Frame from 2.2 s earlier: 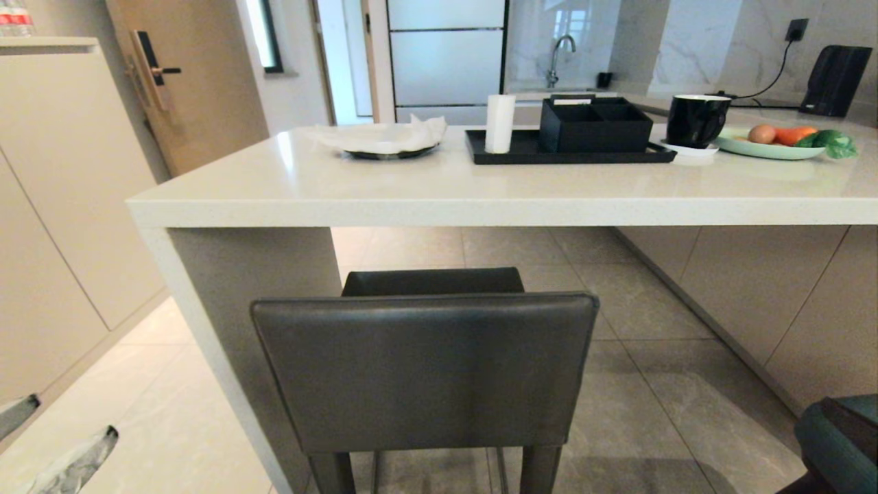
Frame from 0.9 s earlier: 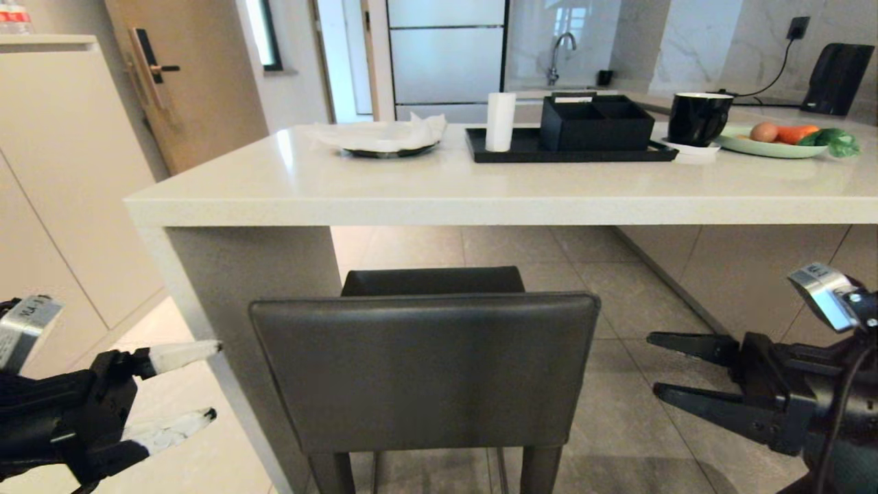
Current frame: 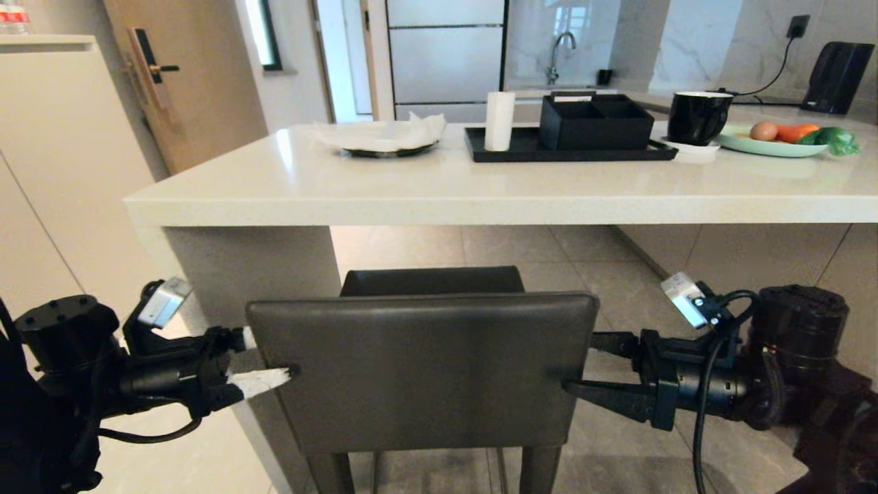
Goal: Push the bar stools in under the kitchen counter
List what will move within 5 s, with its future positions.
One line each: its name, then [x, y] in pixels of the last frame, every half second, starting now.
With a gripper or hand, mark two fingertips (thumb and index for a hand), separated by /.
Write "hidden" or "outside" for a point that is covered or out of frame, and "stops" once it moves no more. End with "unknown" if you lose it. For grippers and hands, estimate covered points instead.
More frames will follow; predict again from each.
teal padded bar stool: [844, 453] [844, 453] [844, 453] [840, 447] [817, 429] [793, 402] [781, 380] [774, 369] [769, 362] stops
hand on the left: outside outside outside outside outside [78, 139]/[70, 147] [157, 116]/[152, 125] outside outside outside outside
hand on the right: outside outside outside outside [99, 117]/[110, 132] [153, 126]/[164, 138] [244, 102]/[251, 109] outside outside outside outside
robot's left gripper: [299, 323]/[293, 368] [321, 324]/[313, 371] [318, 331]/[312, 380] [325, 322]/[333, 364] [330, 325]/[335, 371] [333, 323]/[337, 372] [336, 324]/[339, 375] [336, 322]/[339, 375] [341, 323]/[343, 377] [293, 310]/[298, 353] [263, 343]/[269, 390]
robot's right gripper: [568, 381]/[570, 328] [535, 378]/[540, 328] [519, 379]/[530, 332] [514, 380]/[524, 332] [507, 372]/[520, 326] [507, 371]/[520, 324] [508, 376]/[520, 327] [510, 379]/[521, 329] [512, 379]/[523, 328] [561, 362]/[571, 317] [628, 373]/[635, 328]

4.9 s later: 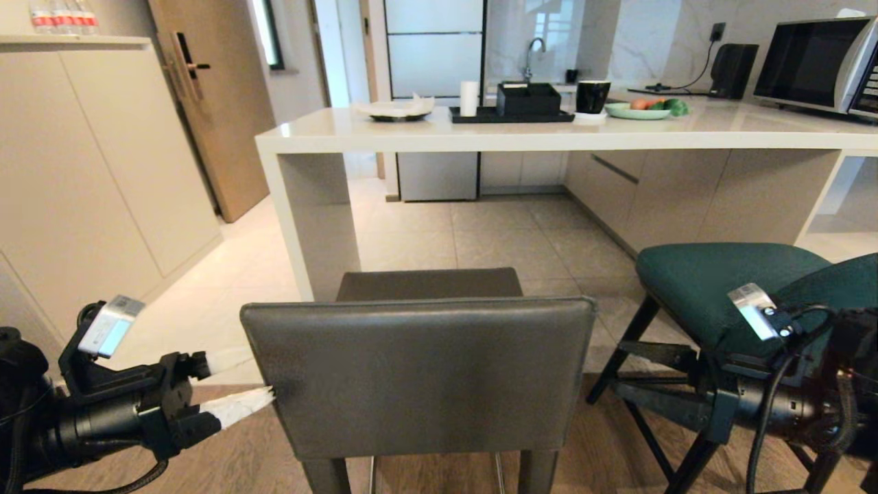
robot's left gripper: [270, 339]/[275, 386] [189, 327]/[232, 345] [104, 241]/[187, 238] outside outside outside outside outside outside outside outside
robot's right gripper: [621, 376]/[626, 330] [676, 313]/[729, 285] [791, 198]/outside outside outside outside outside outside outside outside outside

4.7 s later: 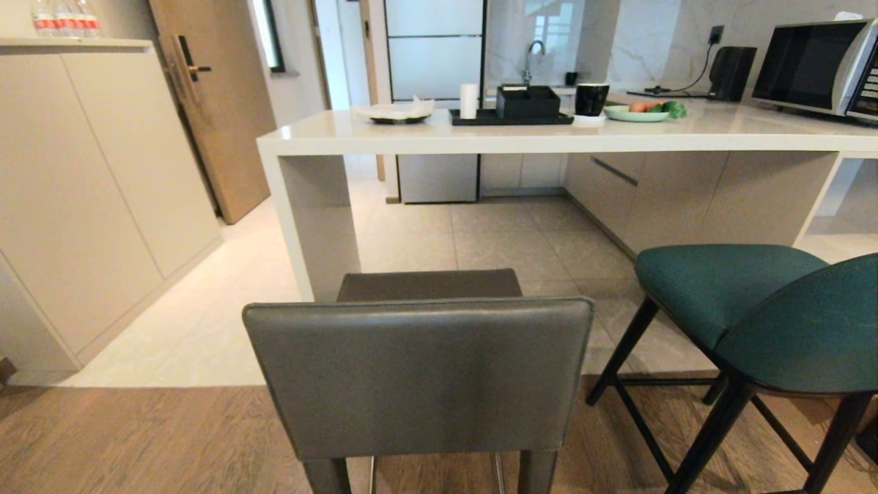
gray leather bar stool: [421, 377] [419, 371] [418, 370] [407, 369] [374, 368] [323, 368] [250, 368] [204, 368] [176, 370] [147, 370] [126, 370]
teal padded bar stool: [766, 357] [771, 344] [773, 341] [770, 340] [761, 340] [746, 340] [721, 340] [696, 341] [667, 343] [597, 344] [537, 346]

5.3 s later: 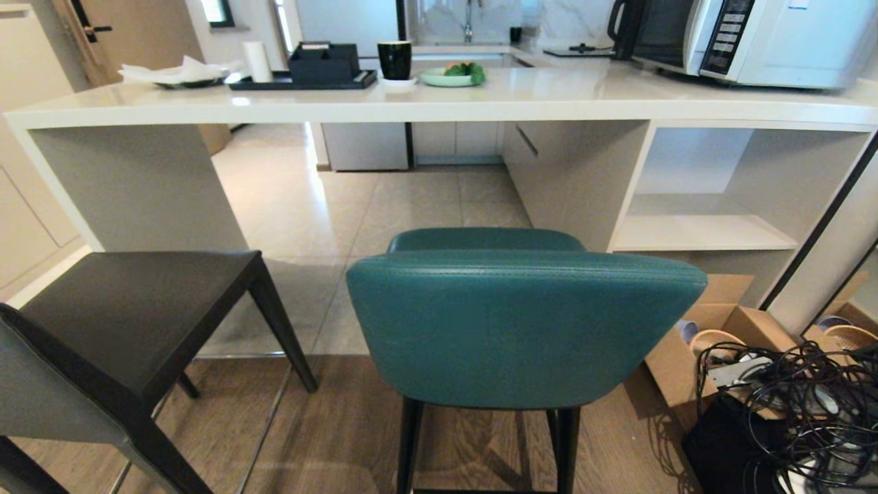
teal padded bar stool: [514, 347] [514, 347] [514, 347] [514, 347] [514, 347] [514, 347] [507, 341] [498, 334] [491, 322] [489, 318] [468, 310]
robot's left gripper: outside outside [22, 449]/[26, 449] [180, 291]/[183, 291] [312, 264]/[314, 264] [352, 276]/[354, 276] [370, 284]/[373, 284] [387, 284]/[389, 285] [397, 282]/[399, 283] [400, 279]/[402, 280] [369, 261]/[371, 261]
robot's right gripper: outside outside outside [787, 298]/[789, 298] [711, 250]/[712, 249] [674, 260]/[675, 260] [644, 268]/[645, 267] [611, 244]/[612, 244] [593, 224]/[594, 224] [591, 220]/[592, 220] [572, 227]/[573, 226]

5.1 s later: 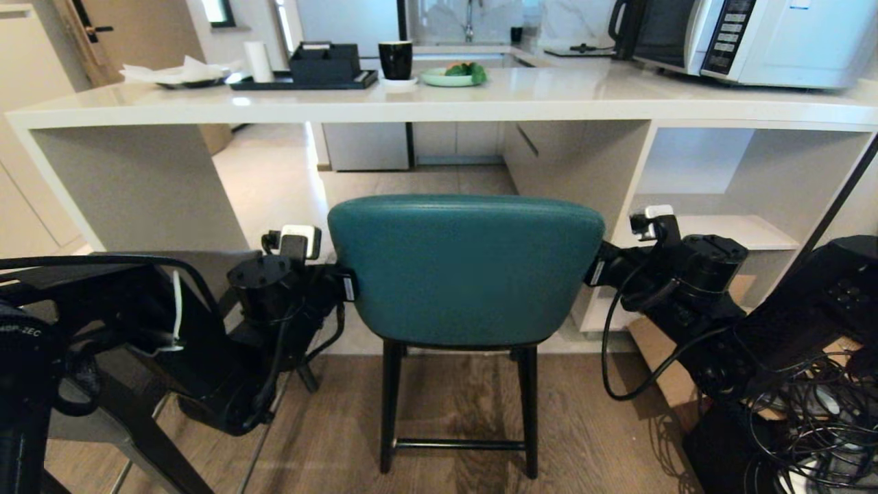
gray leather bar stool: [118, 370] [118, 370] [118, 370] [118, 370] [118, 370] [118, 370] [106, 387] [96, 408] [89, 433] [85, 449] [85, 449]
teal padded bar stool: [464, 309] [461, 307] [461, 301] [461, 295] [463, 290] stops
robot's left gripper: [368, 257]/[369, 258] [372, 267]/[374, 267] [377, 272]/[379, 272] [369, 241]/[370, 241] [369, 246]/[371, 246] [367, 245]/[369, 245] [367, 243]/[368, 244] [369, 238]/[370, 238] [370, 237]/[372, 237] [369, 240]/[371, 241] [343, 243]/[345, 243]
robot's right gripper: [570, 228]/[571, 228] [565, 222]/[566, 222] [559, 218]/[560, 217] [560, 225]/[561, 224] [566, 219]/[567, 219] [566, 219]/[567, 218] [564, 218]/[565, 218] [565, 218]/[566, 217] [565, 217]/[566, 217] [571, 221]/[571, 221] [603, 213]/[604, 213]

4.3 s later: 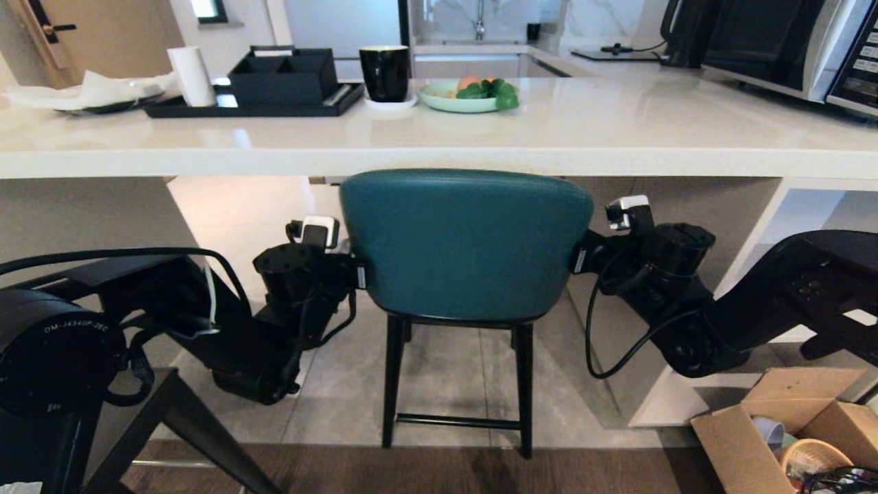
gray leather bar stool: [85, 449] [85, 449] [85, 449] [85, 449] [90, 434] [98, 406] [107, 384] [112, 376] stops
teal padded bar stool: [464, 285] [464, 285] [464, 285] [464, 285] [461, 271] [457, 246] [453, 226] [450, 217] stops
robot's left gripper: [370, 237]/[372, 237] [361, 246]/[363, 246] [304, 253]/[306, 253] [210, 301]/[213, 301] [154, 308]/[157, 308] [106, 319]/[110, 319] [94, 316]/[98, 316] [21, 311]/[25, 311] outside outside outside
robot's right gripper: [566, 217]/[567, 217] [579, 223]/[580, 223] [647, 215]/[648, 215] [730, 261]/[732, 261] [788, 288]/[790, 288] [823, 300]/[825, 300] [841, 310]/[843, 310] outside outside outside outside

